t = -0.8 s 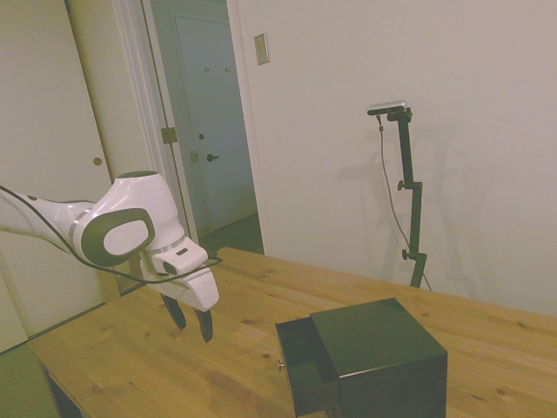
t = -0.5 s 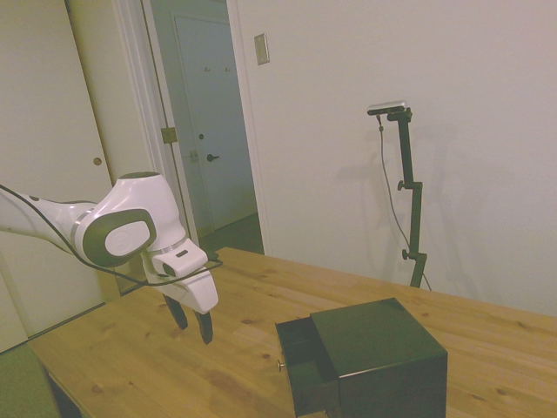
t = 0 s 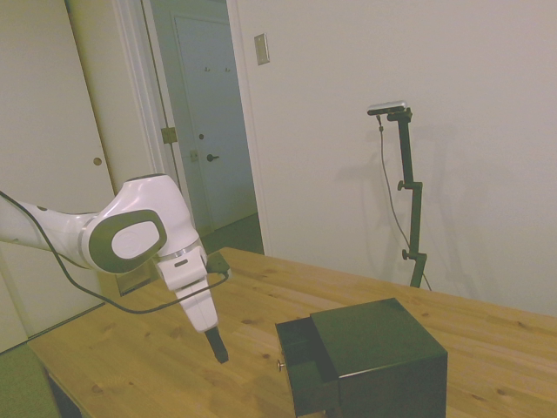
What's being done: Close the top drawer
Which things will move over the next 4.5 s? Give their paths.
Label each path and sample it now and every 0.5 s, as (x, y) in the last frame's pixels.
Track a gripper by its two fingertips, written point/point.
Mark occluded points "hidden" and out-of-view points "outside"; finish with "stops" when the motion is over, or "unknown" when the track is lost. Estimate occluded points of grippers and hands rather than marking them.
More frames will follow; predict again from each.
dark green drawer with metal knob: (308, 366) (308, 366) (308, 366) (308, 366) (308, 366) (310, 365) (316, 364) (325, 361) (331, 361) (333, 361)
gripper: (221, 355)/(213, 334) (240, 385)/(237, 357) (256, 410)/(253, 377) (273, 413)/(266, 380) outside/(261, 390) (278, 407)/(274, 393) (298, 391)/(295, 385) (311, 382)/(311, 382) (322, 380)/(322, 380) (327, 381)/(327, 381)

